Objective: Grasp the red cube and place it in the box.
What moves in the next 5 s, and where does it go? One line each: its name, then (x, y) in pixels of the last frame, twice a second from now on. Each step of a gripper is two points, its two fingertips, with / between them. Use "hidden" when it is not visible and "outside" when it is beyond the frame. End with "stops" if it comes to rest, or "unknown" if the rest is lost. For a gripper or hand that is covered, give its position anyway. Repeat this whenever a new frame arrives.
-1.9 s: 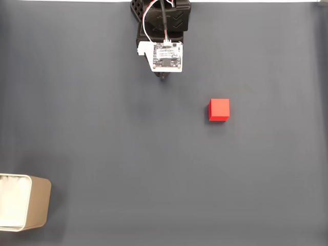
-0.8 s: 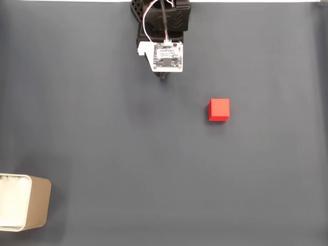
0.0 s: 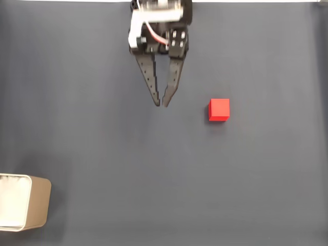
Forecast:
black robot gripper: (158, 106)/(166, 107) (159, 91)/(168, 91) (162, 84)/(170, 85) (178, 81)/(185, 82) (194, 80)/(201, 80) (203, 86)/(218, 81) (204, 92)/(225, 83) (205, 98)/(234, 81) (206, 103)/(238, 79) (205, 105)/(238, 82) (206, 108)/(239, 85)

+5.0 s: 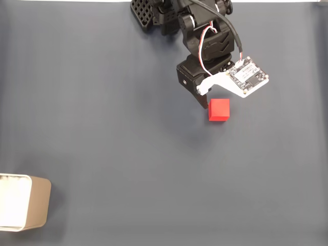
red cube: (219, 110) (219, 110) (219, 110) (220, 110) (225, 109) (229, 109) (232, 109) stops
black robot gripper: (206, 108)/(239, 85) (209, 111)/(241, 87) (210, 113)/(241, 91) (211, 114)/(241, 92) (216, 115)/(246, 91) (222, 115)/(251, 91) (226, 116)/(253, 91) (228, 117)/(254, 93) (228, 117)/(249, 101) (227, 116)/(246, 102) (226, 115)/(244, 101)

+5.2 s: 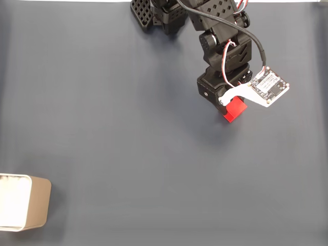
red cube: (234, 109) (228, 115) (211, 127) (191, 141) (158, 161) (125, 181) (88, 197) (52, 203) (20, 199) (4, 198) (1, 200)
black robot gripper: (225, 115)/(243, 101) (219, 120)/(238, 108) (201, 131)/(223, 122) (178, 144)/(204, 140) (145, 162)/(173, 162) (112, 180)/(141, 184) (74, 193)/(104, 203) (38, 197)/(68, 213) (8, 191)/(36, 210) (0, 190)/(16, 211) (0, 192)/(8, 214)

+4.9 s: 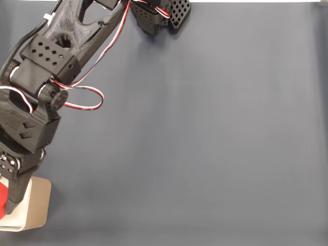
red cube: (1, 200) (4, 199) (8, 197) (12, 197) (18, 198) stops
black robot gripper: (0, 192)/(7, 214) (0, 191)/(9, 215) (0, 190)/(12, 216) (0, 189)/(18, 217) (0, 189)/(43, 218) (0, 188)/(39, 219) (0, 188)/(22, 215) (42, 186)/(46, 200) (118, 161)/(125, 164) (146, 109)/(153, 111) (158, 81)/(163, 83)

